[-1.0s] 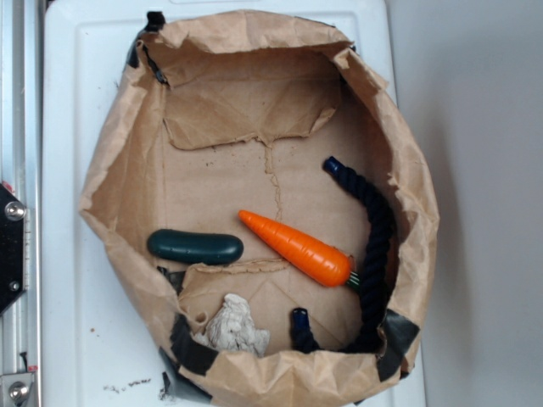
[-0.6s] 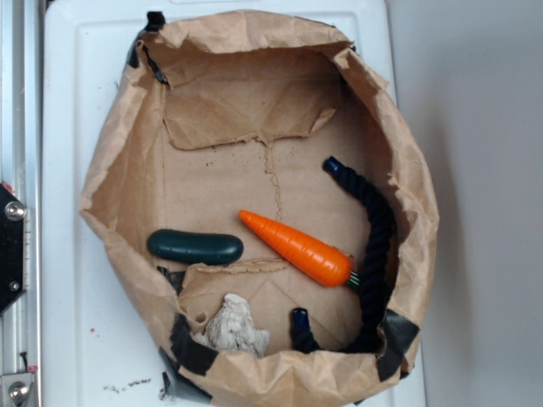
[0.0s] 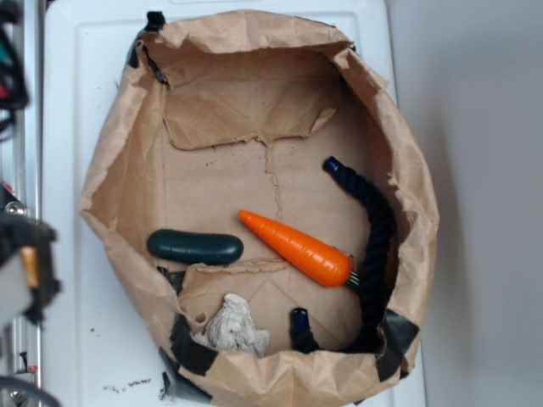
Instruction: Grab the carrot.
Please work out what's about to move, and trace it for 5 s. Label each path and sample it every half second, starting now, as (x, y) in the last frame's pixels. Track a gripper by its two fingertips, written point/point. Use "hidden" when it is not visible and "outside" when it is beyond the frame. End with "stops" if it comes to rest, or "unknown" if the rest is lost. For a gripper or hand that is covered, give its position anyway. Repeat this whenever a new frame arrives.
orange toy carrot: (305, 253) (305, 253) (305, 253) hidden (305, 253) (305, 253) (305, 253) (309, 252) (317, 250) (317, 247) (319, 253)
black robot gripper: outside (81, 293)/(95, 214) (182, 276)/(201, 195) (276, 267)/(298, 187) (276, 223)/(305, 148) (276, 223)/(305, 148) (252, 233)/(283, 161) (263, 245)/(292, 178) (301, 257)/(327, 195) (288, 251)/(308, 213) (287, 256)/(303, 224)

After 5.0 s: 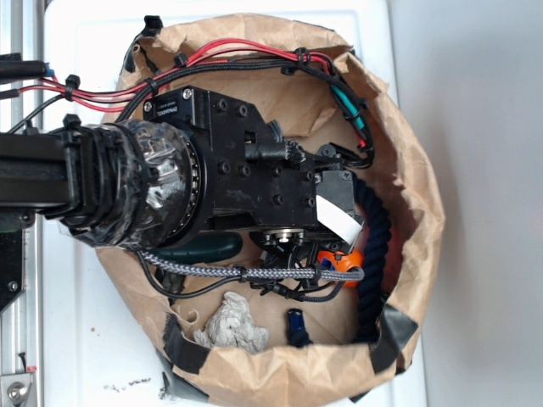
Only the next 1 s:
orange toy carrot: (319, 253) (293, 248) (269, 221)
black robot gripper: (287, 256)/(303, 224) (256, 251)/(272, 218) (231, 225)/(248, 189)

